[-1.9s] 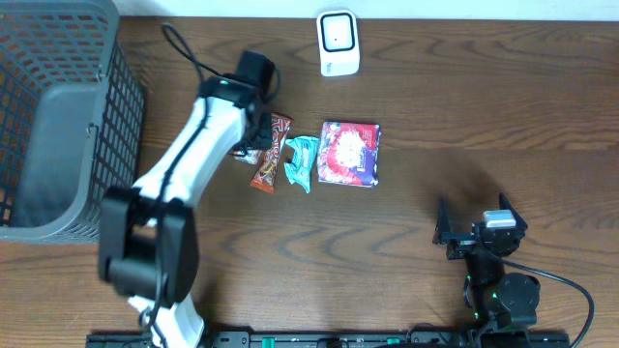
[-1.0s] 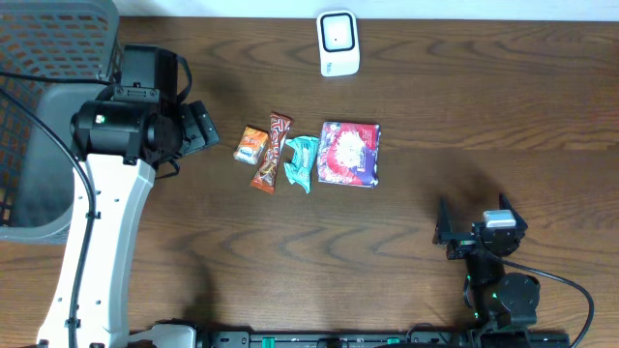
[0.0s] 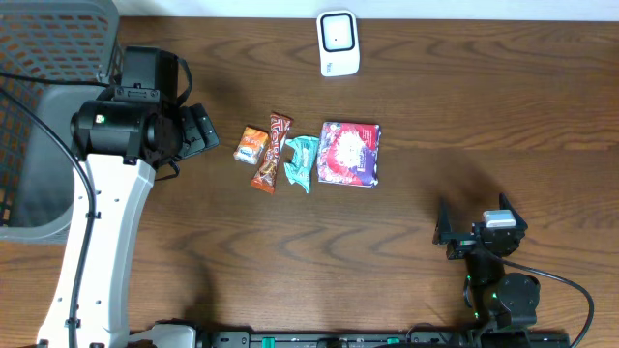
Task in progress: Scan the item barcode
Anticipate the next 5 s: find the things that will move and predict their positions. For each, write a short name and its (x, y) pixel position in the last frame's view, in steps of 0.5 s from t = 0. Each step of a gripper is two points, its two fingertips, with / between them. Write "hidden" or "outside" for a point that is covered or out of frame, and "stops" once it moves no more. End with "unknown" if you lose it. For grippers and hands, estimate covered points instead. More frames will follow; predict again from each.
right gripper: (442, 198)/(502, 193) (442, 198)/(502, 193) (442, 198)/(502, 193) (442, 199)/(502, 193) (442, 205)/(501, 189) (441, 211)/(501, 185) (438, 209)/(484, 173) (415, 175)/(406, 137) (368, 142)/(360, 134) (371, 144)/(361, 140) (377, 144)/(368, 139)

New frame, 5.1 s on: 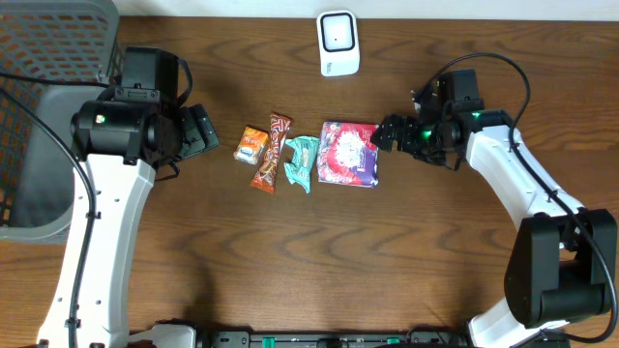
red and purple packet: (349, 154) (349, 154) (349, 154) (350, 156) (350, 158) (370, 153) (414, 141) (410, 141) (368, 160) stops
right gripper: (378, 144)/(370, 138) (369, 148)/(358, 142) (369, 156)/(359, 151) (369, 164)/(360, 159) (369, 173)/(360, 168) (385, 161)/(381, 156) (409, 142)/(406, 137) (389, 142)/(389, 136) (341, 139)/(341, 119) (376, 120)/(373, 99) (393, 144)/(384, 140)

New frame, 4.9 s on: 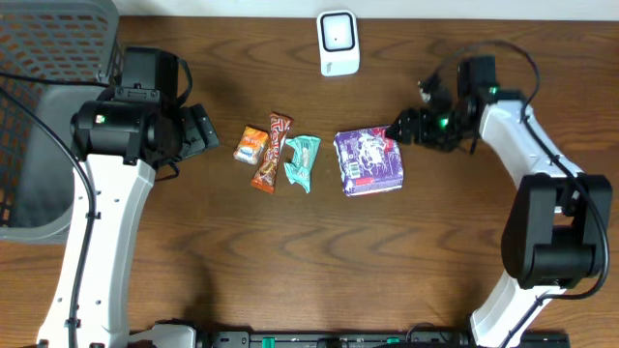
red and purple packet: (368, 160) (368, 163) (427, 129) (405, 130) (385, 134) (369, 142) (352, 151) (352, 151) (341, 151) (349, 65) (348, 32)
right gripper: (394, 138)/(385, 133) (389, 169)/(382, 165) (422, 130)/(418, 126) (391, 132)/(389, 126) (375, 131)/(373, 125) (381, 125)/(376, 120) (388, 120)/(379, 115) (370, 148)/(355, 141) (359, 157)/(350, 152) (367, 75)/(360, 70) (362, 51)/(357, 42)

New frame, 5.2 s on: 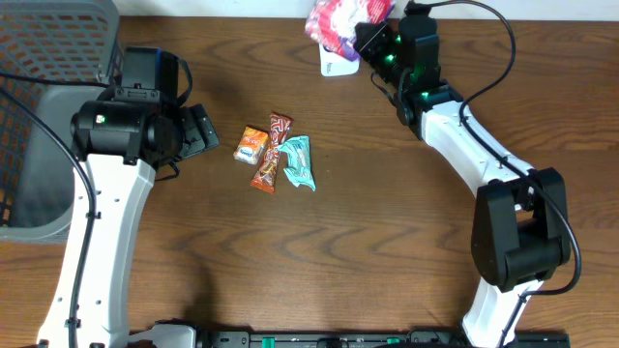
red and purple packet: (348, 21) (350, 33) (431, 42) (529, 54) (554, 90) (561, 107) (567, 106) (573, 108) (576, 110) (579, 107) (581, 106)
right gripper: (360, 43)/(356, 33) (356, 56)/(354, 47) (432, 64)/(430, 55) (528, 72)/(526, 63) (561, 83)/(558, 71) (544, 78)/(536, 64) (493, 93)/(485, 83) (501, 108)/(493, 100) (521, 99)/(514, 91) (531, 77)/(524, 67) (407, 88)/(398, 80)

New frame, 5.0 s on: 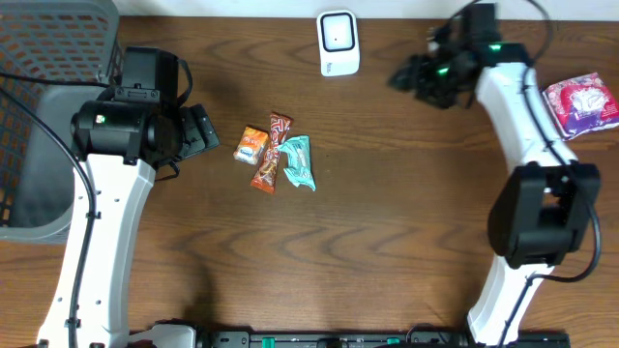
small teal packet: (298, 161) (298, 161) (298, 161) (301, 145) (310, 81) (321, 30) (340, 26) (360, 21) hidden (590, 141) (592, 148)
right gripper: (399, 89)/(389, 81) (318, 133)/(309, 127) (293, 169)/(289, 144) (301, 152)/(299, 141) (308, 90)/(310, 83) (317, 39)/(323, 36) (337, 34)/(342, 30) (358, 28)/(362, 24) (428, 39)/(433, 33) (538, 105)/(542, 101) (584, 139)/(590, 135)

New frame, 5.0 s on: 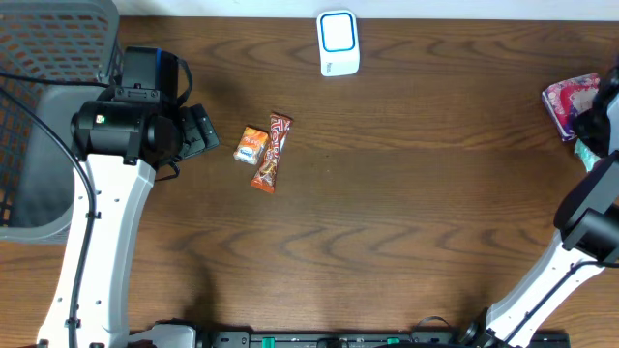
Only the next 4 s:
brown chocolate bar: (272, 153) (272, 153) (272, 153) (272, 153) (272, 153) (273, 153) (274, 154) (293, 115) (325, 53)
right gripper: (584, 139)/(590, 135) (587, 126)/(576, 111) (541, 92)/(529, 79) (413, 84)/(405, 75) (308, 121)/(303, 116) (288, 139)/(294, 137) (269, 156)/(284, 158) (286, 121)/(296, 123) (318, 61)/(328, 63)

